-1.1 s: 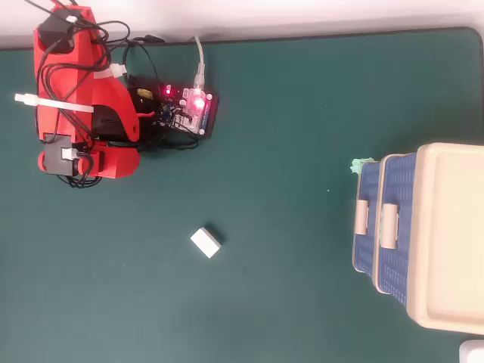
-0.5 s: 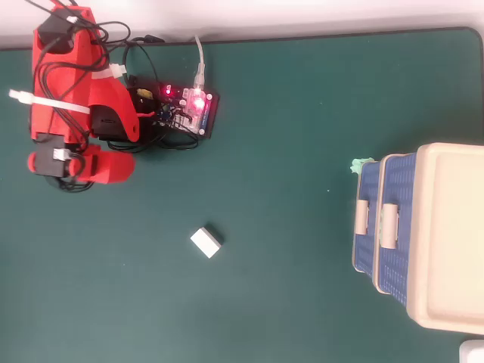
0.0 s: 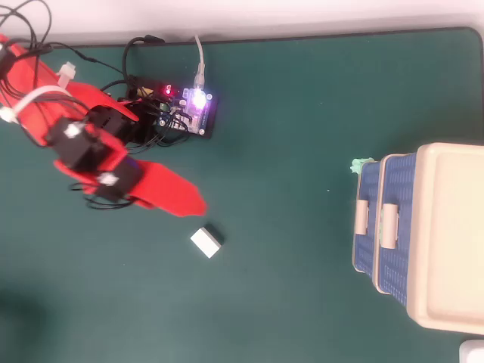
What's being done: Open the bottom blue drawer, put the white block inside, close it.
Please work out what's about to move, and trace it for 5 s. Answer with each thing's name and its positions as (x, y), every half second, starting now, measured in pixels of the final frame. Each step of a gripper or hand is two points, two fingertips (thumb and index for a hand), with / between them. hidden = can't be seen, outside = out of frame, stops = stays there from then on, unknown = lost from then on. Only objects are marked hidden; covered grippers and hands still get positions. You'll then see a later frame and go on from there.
white block: (206, 242) (206, 242) (206, 242) (206, 242) (206, 242) (206, 242) (206, 242) (206, 242) (222, 243) (270, 244) (317, 246)
blue drawer with beige handle: (394, 221) (394, 221) (394, 221) (391, 221) (374, 220) (366, 219) stops
human hand: outside outside (53, 355)/(75, 355) (53, 354)/(75, 353) (21, 361)/(39, 359) outside outside outside outside outside outside
gripper: (204, 187)/(210, 208) (304, 214)/(311, 222) (361, 214)/(370, 221) (362, 217)/(365, 219) (320, 206)/(323, 207) (281, 197)/(288, 202) (212, 195)/(210, 221) (223, 219)/(205, 233) (231, 227)/(216, 240) (217, 236)/(211, 242) (309, 248)/(314, 258)

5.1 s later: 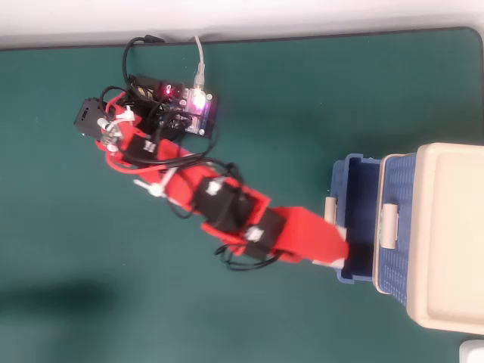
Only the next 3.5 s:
white block: (330, 247) (345, 216) (358, 192) (358, 192) hidden hidden hidden hidden
blue drawer with beige handle: (366, 219) (366, 219) (366, 219) (366, 219) (394, 221) stops
gripper: (332, 236)/(338, 244) (364, 210)/(379, 225) (280, 198)/(296, 219) (308, 200)/(323, 220) (346, 197)/(362, 214) (171, 235)/(155, 264) (159, 155)/(136, 151) (161, 153)/(138, 149)

